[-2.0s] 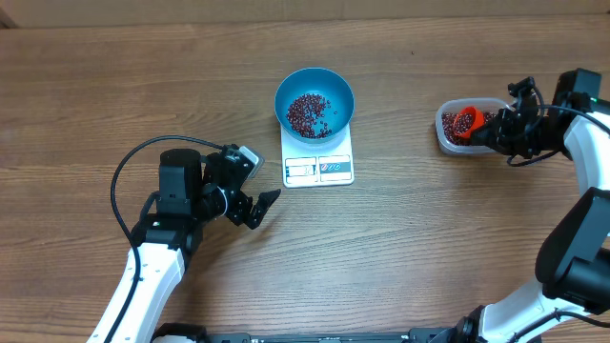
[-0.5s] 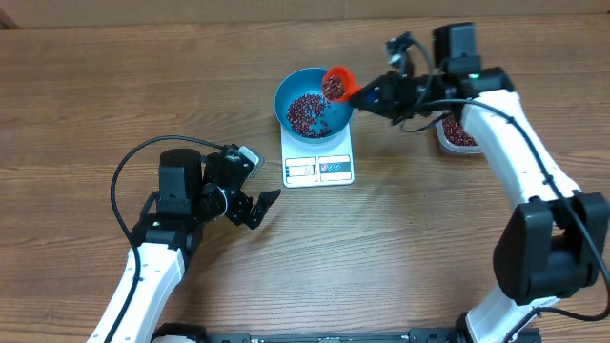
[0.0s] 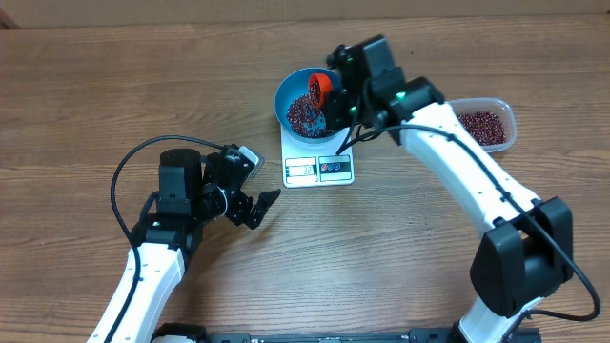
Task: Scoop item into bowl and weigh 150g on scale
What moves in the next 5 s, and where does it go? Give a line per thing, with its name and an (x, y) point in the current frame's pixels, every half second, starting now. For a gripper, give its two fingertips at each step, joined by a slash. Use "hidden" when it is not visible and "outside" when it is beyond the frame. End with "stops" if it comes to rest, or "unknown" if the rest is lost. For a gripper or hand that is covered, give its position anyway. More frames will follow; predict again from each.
orange measuring scoop: (320, 91) (321, 78) (336, 71) (453, 80) (487, 115) (488, 125) (490, 124) (490, 123) (486, 122) (480, 123) (474, 123)
robot's right gripper: (326, 109)/(326, 109) (332, 104)/(332, 104) (346, 93)/(346, 93) (470, 96)/(470, 96) (491, 131)/(491, 131) (494, 144)/(494, 144) (496, 142)/(496, 142) (499, 142)/(499, 142) (488, 145)/(488, 145) (476, 145)/(476, 145) (465, 145)/(465, 145)

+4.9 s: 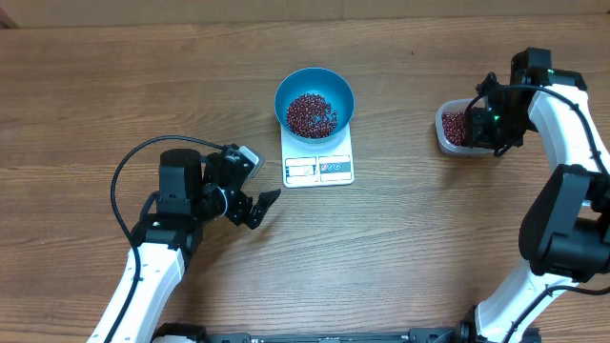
orange measuring scoop: (475, 123) (470, 123) (467, 122) (474, 125) (489, 123) (468, 109) (446, 94) (379, 88) (331, 91) (321, 95) (314, 96)
robot's right gripper: (466, 145)/(466, 145) (459, 145)/(459, 145) (459, 145)/(459, 145) (471, 144)/(471, 144) (488, 143)/(488, 143) (488, 135)/(488, 135) (450, 121)/(450, 121) (388, 113)/(388, 113) (344, 115)/(344, 115) (327, 127)/(327, 127) (325, 119)/(325, 119)

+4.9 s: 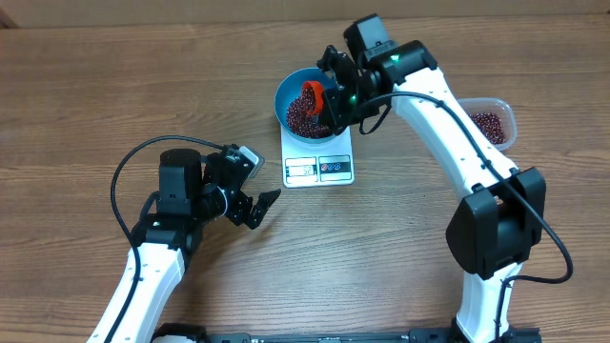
orange measuring scoop: (314, 97) (315, 92) (311, 88) hidden hidden hidden (492, 90) (493, 91) (494, 92) (488, 100) (486, 103)
robot's right gripper: (324, 120)/(324, 120) (329, 121)/(329, 121) (326, 119)/(326, 119) (328, 114)/(328, 114) (447, 78)/(447, 78) (491, 113)/(491, 113) (484, 123)/(484, 123) (487, 123)/(487, 123) (495, 123)/(495, 123) (490, 131)/(490, 131) (496, 128)/(496, 128)

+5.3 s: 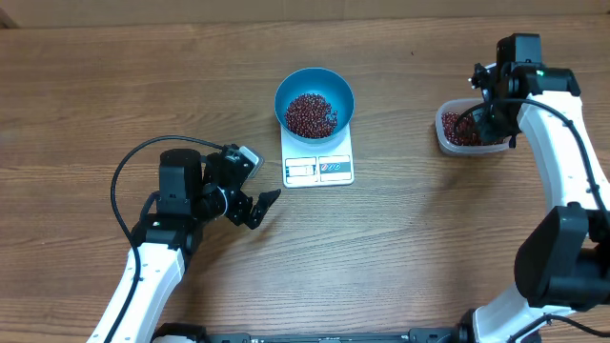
orange measuring scoop: (486, 107) (474, 123) (466, 125) (458, 127) (465, 128) (473, 124) (482, 118) (485, 112) (480, 107) (437, 100) (374, 85)
robot's right gripper: (497, 129)/(497, 129) (488, 143)/(488, 143) (467, 147)/(467, 147) (456, 157)/(456, 157) (468, 153)/(468, 153) (476, 144)/(476, 144) (490, 142)/(490, 142) (487, 137)/(487, 137) (481, 132)/(481, 132) (444, 127)/(444, 127) (379, 106)/(379, 106)

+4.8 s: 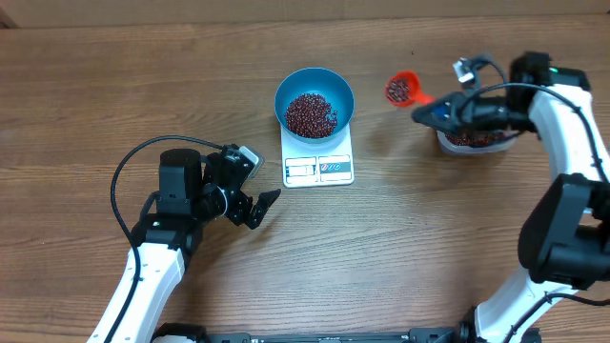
orange measuring scoop: (405, 90) (327, 79) (323, 92) (320, 89) (317, 82) (358, 56) (456, 49) (495, 79) (490, 100) (489, 107) (486, 123)
robot's right gripper: (411, 116)/(411, 116) (336, 104)/(336, 104) (324, 119)/(324, 119) (329, 112)/(329, 112) (326, 114)/(326, 114) (349, 96)/(349, 96) (469, 83)/(469, 83) (491, 112)/(491, 112) (491, 131)/(491, 131) (492, 134)/(492, 134) (491, 149)/(491, 149)

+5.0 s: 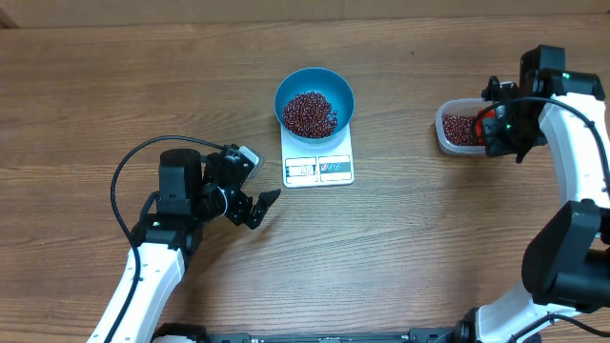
orange measuring scoop: (486, 123) (478, 128) (474, 126) (469, 124) (465, 123) (460, 121) (454, 112) (448, 104) (388, 89) (343, 80) (331, 76)
robot's right gripper: (491, 149)/(491, 149) (488, 156)/(488, 156) (486, 153)/(486, 153) (464, 158)/(464, 158) (462, 155)/(462, 155) (460, 144)/(460, 144) (488, 142)/(488, 142) (474, 134)/(474, 134) (387, 106)/(387, 106) (338, 112)/(338, 112) (334, 114)/(334, 114)

